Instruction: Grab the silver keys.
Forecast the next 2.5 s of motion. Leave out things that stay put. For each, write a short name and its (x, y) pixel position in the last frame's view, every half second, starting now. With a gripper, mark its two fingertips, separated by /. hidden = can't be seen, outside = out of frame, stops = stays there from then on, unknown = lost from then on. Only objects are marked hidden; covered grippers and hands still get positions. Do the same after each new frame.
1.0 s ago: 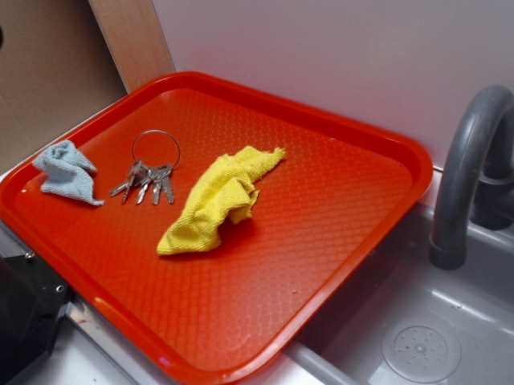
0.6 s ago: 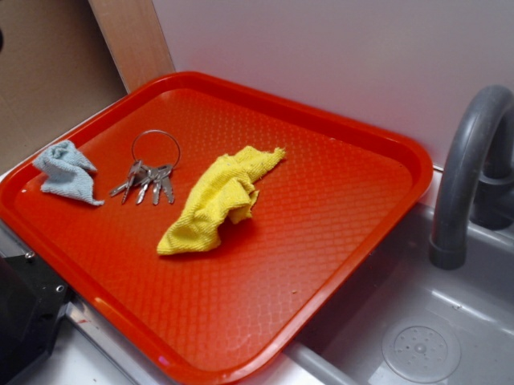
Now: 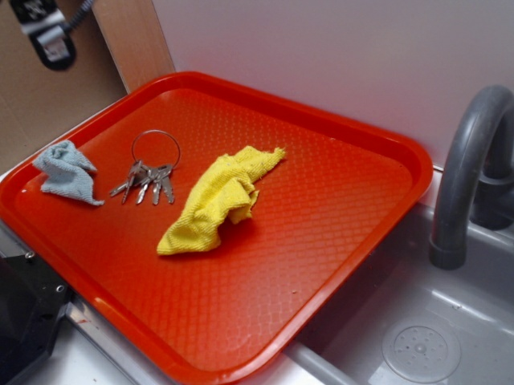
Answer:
silver keys on ring: (149, 173) (149, 173) (149, 173) (149, 173) (130, 143) (83, 68)
robot's right gripper: (54, 37)/(67, 59) (133, 116)/(145, 144) (148, 136)/(162, 164) (145, 142)/(155, 158) (138, 135)/(144, 142) (63, 52)/(76, 54)

